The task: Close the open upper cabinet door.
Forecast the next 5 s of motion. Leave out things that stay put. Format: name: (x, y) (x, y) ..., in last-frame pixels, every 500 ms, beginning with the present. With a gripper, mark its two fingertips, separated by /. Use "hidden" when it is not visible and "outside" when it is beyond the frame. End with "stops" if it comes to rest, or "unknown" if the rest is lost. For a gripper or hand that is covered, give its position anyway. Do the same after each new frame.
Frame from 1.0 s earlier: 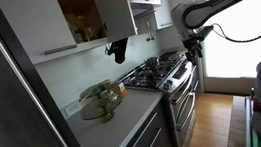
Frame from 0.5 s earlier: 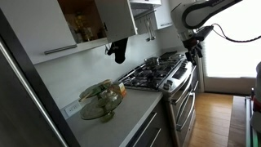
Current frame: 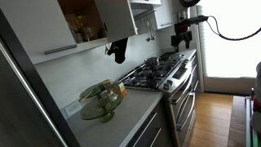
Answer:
white cabinet door with metal handle: (117, 19) (117, 19) (117, 19) (117, 19) (117, 19) (115, 19) (110, 19) (105, 20) (97, 21) (89, 22) (86, 23)
gripper: (187, 49)/(178, 53) (171, 34)/(160, 32) (164, 28)/(152, 24) (155, 25)/(144, 19) (140, 19)/(135, 14) (128, 14)/(128, 14) (122, 16)/(122, 16) (113, 22)/(113, 22) (101, 32)/(101, 32) (92, 32)/(92, 32) (101, 33)/(100, 32)

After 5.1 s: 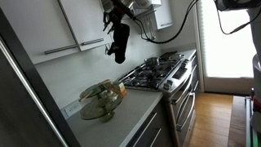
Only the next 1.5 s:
gripper: (108, 34)/(104, 31) (136, 35)/(125, 31) (154, 40)/(144, 40) (162, 50)/(156, 53)

